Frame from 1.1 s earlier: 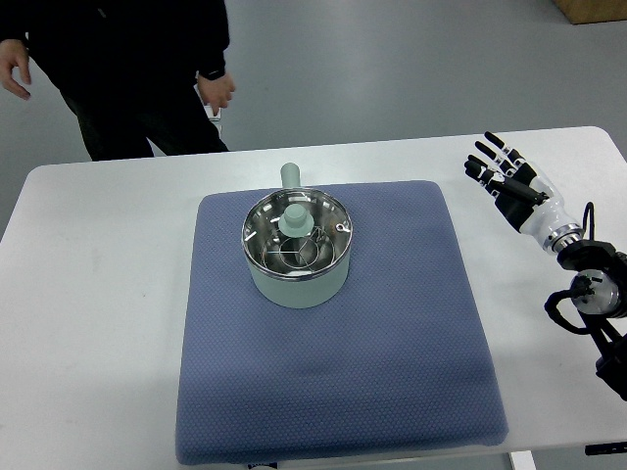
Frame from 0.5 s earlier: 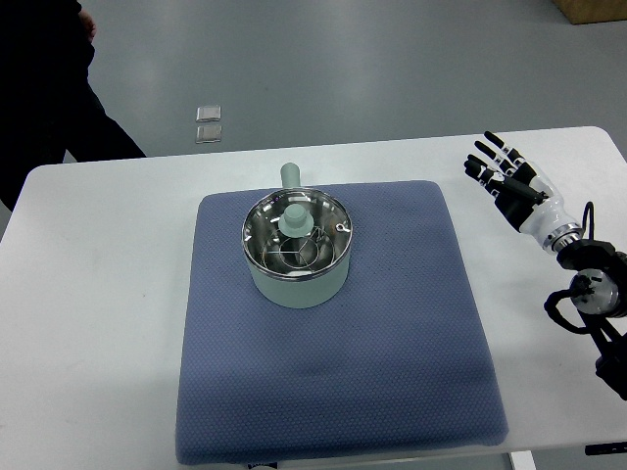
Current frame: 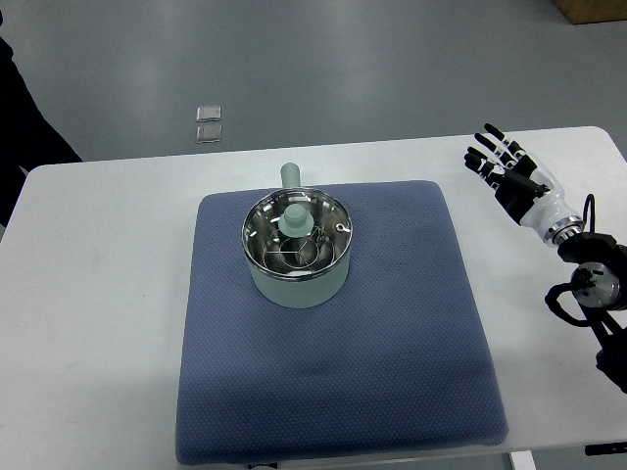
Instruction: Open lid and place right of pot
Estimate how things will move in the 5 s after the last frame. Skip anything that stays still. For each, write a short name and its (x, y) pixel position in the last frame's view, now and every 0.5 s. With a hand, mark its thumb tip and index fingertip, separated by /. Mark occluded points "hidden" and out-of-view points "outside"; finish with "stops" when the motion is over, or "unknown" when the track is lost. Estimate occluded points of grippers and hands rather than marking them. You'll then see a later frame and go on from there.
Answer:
white and black robot hand: (482, 169)/(486, 125) (490, 150)/(496, 104) (460, 129)/(467, 68) (384, 152)/(356, 71) (323, 192)/(262, 129) (313, 209)/(245, 155) (309, 218)/(251, 177) (306, 226)/(256, 199) (310, 227)/(263, 207) (307, 226)/(270, 214) (306, 226)/(272, 216)

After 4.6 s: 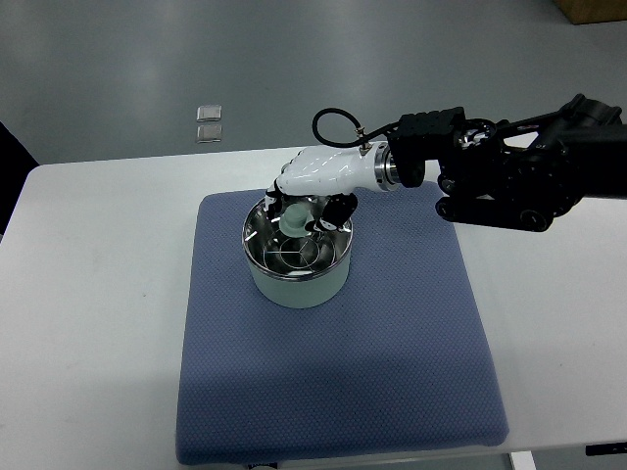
glass lid with green knob: (297, 230) (297, 230) (296, 230) (297, 229) (301, 219) (309, 197) (351, 210) (403, 231) (413, 255) (403, 268) (401, 269)
white and black robot hand: (307, 227)/(269, 216) (305, 225)/(273, 216) (304, 224)/(275, 217) (304, 223)/(279, 218) (309, 213)/(285, 210) (319, 191)/(295, 187) (362, 204)/(339, 198) (414, 226)/(392, 219) (423, 251)/(402, 244) (421, 269)/(378, 236) (429, 226)/(387, 162)

